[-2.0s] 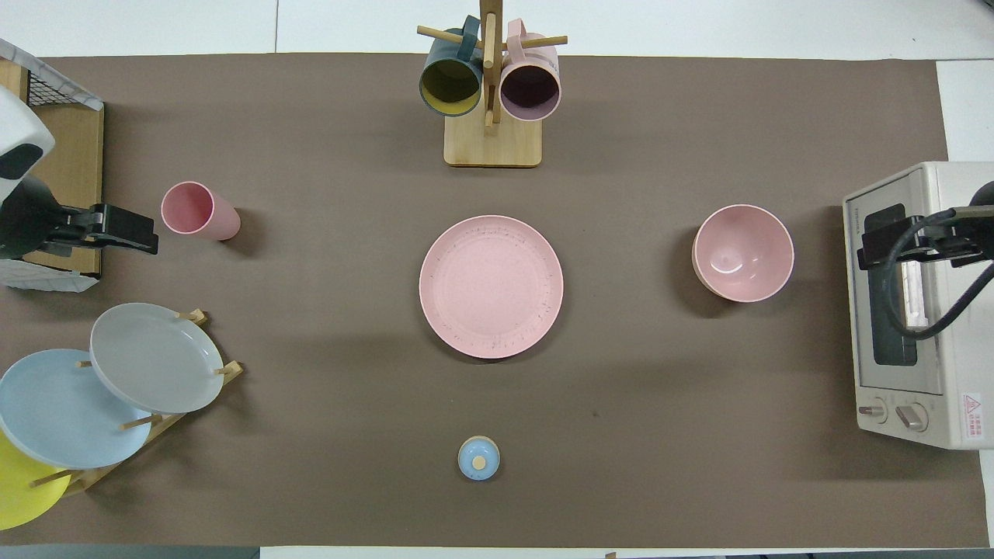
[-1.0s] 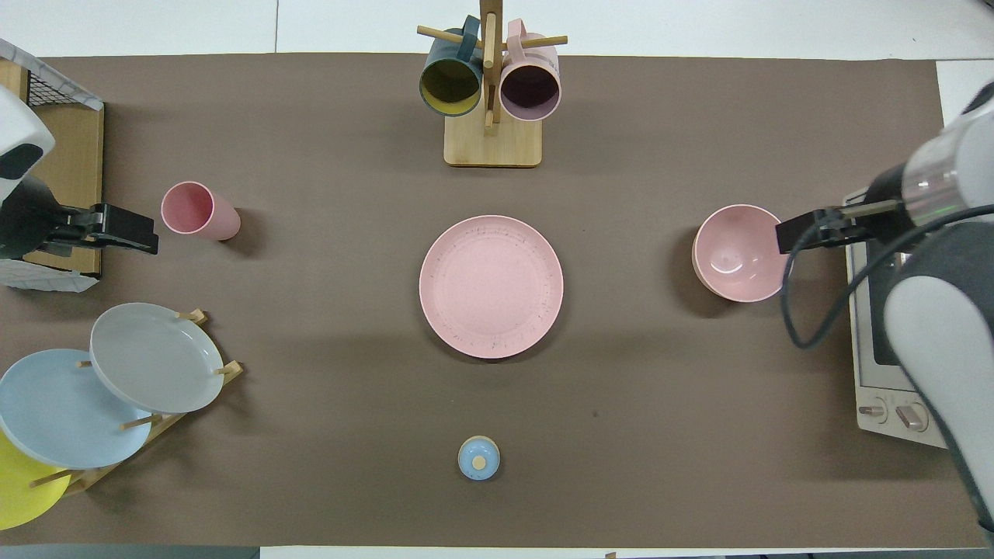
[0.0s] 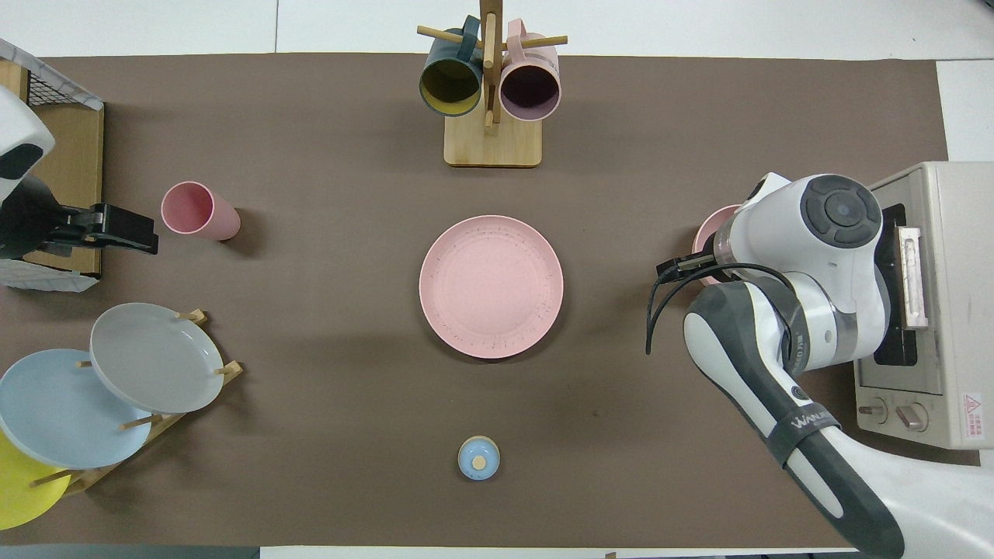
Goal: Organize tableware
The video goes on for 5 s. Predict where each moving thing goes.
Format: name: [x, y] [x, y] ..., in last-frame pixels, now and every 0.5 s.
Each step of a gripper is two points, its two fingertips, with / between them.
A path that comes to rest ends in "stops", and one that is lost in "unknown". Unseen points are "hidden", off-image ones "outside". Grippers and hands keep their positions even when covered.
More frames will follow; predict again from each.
pink bowl: [742, 253] [744, 253] [729, 254] [632, 250] [524, 266] [483, 279] [487, 281] [496, 280] stops
robot's left gripper: [147, 242]/[65, 245] [147, 242]/[65, 245] [147, 242]/[65, 245] [147, 242]/[65, 245] [147, 242]/[65, 245] [147, 242]/[65, 245] [147, 242]/[65, 245] [148, 243]/[66, 245] [146, 243]/[64, 246] [134, 250]/[50, 254] [214, 237]/[136, 245]
robot's right gripper: [721, 259]/[666, 271] [709, 269]/[680, 277] [697, 272]/[693, 273] [614, 264]/[611, 265] [456, 269]/[453, 269] [438, 289]/[435, 289] [450, 281]/[435, 282] [585, 208]/[513, 215] [814, 186]/[730, 196] [882, 260]/[804, 262] [907, 246]/[828, 247]

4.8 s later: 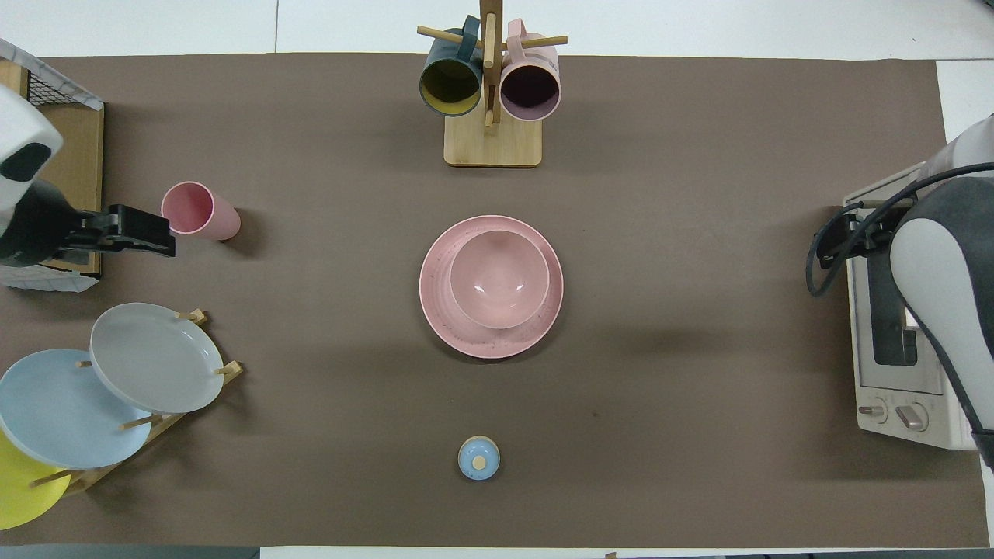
pink handleless cup: [200, 211] [200, 211] [200, 211] [200, 211] [200, 211] [190, 203] [263, 206] hidden hidden hidden hidden
robot's left gripper: [183, 244]/[101, 252] [232, 211]/[162, 219] [220, 189]/[159, 200] [236, 190]/[181, 200] [235, 206]/[209, 210] [206, 196]/[203, 196] [372, 215]/[368, 216] [517, 268]/[514, 269] [519, 264]/[517, 265] [514, 266]/[512, 267] [524, 257]/[493, 271]
robot's right gripper: [899, 252]/[821, 253] [928, 245]/[847, 245] [926, 241]/[846, 241] [927, 241]/[846, 240] [928, 241]/[847, 240] [933, 238]/[851, 237] [948, 234]/[864, 233] stops

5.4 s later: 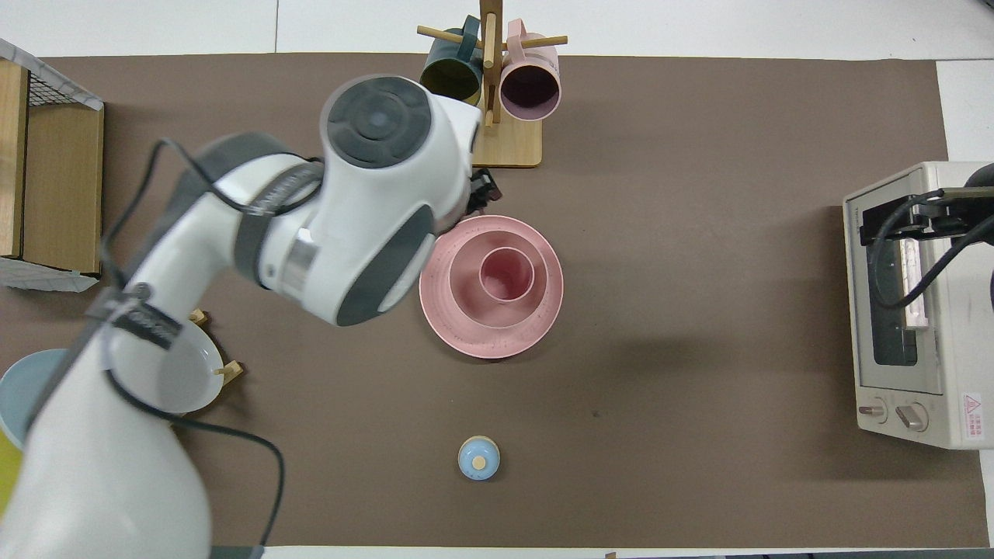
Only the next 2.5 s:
robot's left gripper: [473, 206]/[414, 238] [208, 196]/[124, 220] [157, 264]/[73, 277] [160, 258]/[75, 270] [148, 249]/[62, 258] [150, 255]/[65, 263]

